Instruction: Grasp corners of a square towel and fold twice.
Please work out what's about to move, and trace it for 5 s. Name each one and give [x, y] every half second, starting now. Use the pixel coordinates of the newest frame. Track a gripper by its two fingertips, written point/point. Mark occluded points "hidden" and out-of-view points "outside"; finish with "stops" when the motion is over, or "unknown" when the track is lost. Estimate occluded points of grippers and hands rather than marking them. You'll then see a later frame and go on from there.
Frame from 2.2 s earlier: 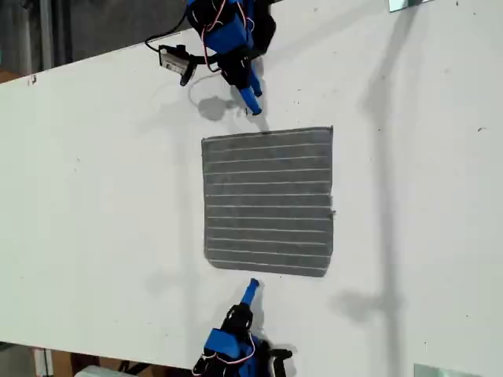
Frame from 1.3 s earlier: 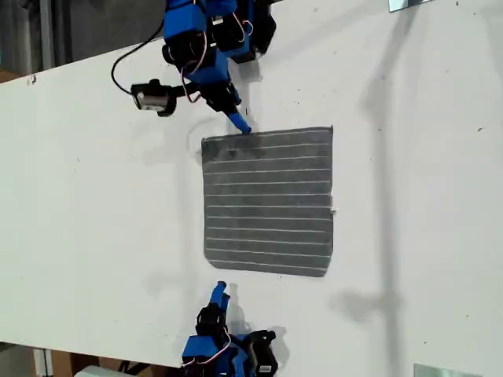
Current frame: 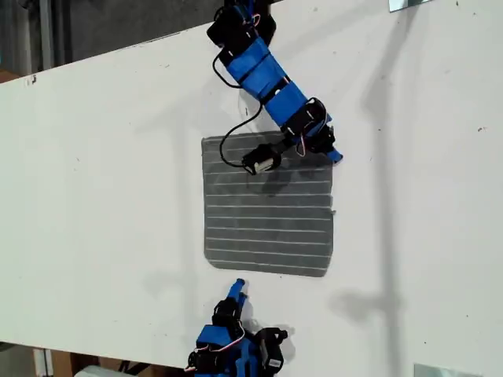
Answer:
gray striped towel: [269, 201] [268, 202] [268, 202] [268, 202] [268, 202] [268, 202] [267, 202] [267, 201] [269, 201] [270, 201] [256, 202]
robot's left gripper: [242, 291]/[242, 282] [242, 291]/[242, 283] [261, 281]/[263, 272] [305, 273]/[310, 262] [331, 271]/[340, 259] [325, 278]/[334, 266] [324, 269]/[334, 258] [313, 266]/[321, 255] [316, 261]/[316, 261] [320, 254]/[320, 253] [277, 252]/[278, 251]
robot's right gripper: [318, 133]/[306, 111] [324, 139]/[322, 136] [324, 139]/[324, 139] [323, 139]/[323, 138] [324, 138]/[324, 138] [324, 138]/[324, 137] [324, 138]/[324, 137] [324, 138]/[324, 137] [324, 137]/[324, 137] [315, 133]/[315, 133] [273, 149]/[273, 149]

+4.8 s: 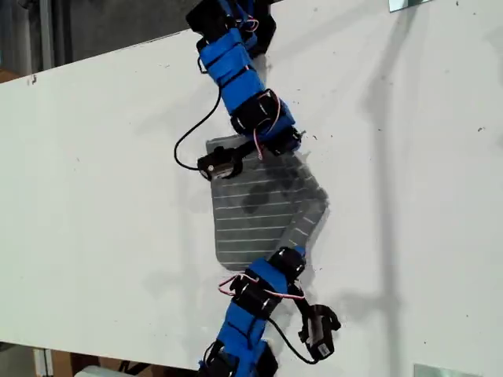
gray striped towel: [263, 201] [245, 202] [225, 204] [211, 204] [218, 204] [220, 204] [221, 204] [222, 203] [222, 203] [221, 197] [218, 156]
robot's left gripper: [300, 250]/[300, 250] [245, 257]/[245, 257] [200, 259]/[200, 259] [187, 259]/[187, 259] [201, 264]/[201, 264] [223, 264]/[223, 263] [227, 261]/[230, 254] [214, 269]/[218, 256] [212, 280]/[215, 267] [219, 303]/[220, 291] [221, 305]/[221, 293]
robot's right gripper: [292, 141]/[292, 141] [244, 153]/[244, 153] [199, 156]/[199, 156] [178, 159]/[178, 158] [206, 154]/[206, 153] [222, 148]/[222, 147] [224, 148]/[218, 135] [215, 142]/[209, 123] [216, 134]/[207, 109] [219, 121]/[214, 104] [222, 96]/[222, 95]

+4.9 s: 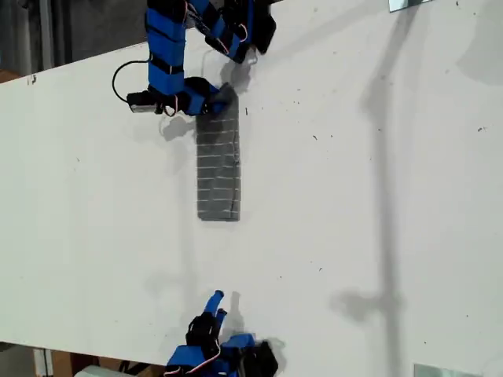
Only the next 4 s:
gray striped towel: [218, 156] [217, 157] [216, 178] [214, 184] stops
robot's left gripper: [221, 305]/[220, 293] [225, 300]/[225, 289] [223, 293]/[222, 282] [223, 292]/[222, 281] [225, 294]/[225, 282] [222, 291]/[222, 281] [234, 288]/[233, 280] [238, 288]/[237, 280] [238, 288]/[240, 282]
robot's right gripper: [222, 97]/[222, 97] [207, 107]/[208, 106] [194, 171]/[194, 170] [207, 193]/[205, 186] [193, 184]/[189, 165] [236, 131]/[236, 109] [252, 114]/[255, 95] [250, 101]/[255, 85] [246, 102]/[252, 86]

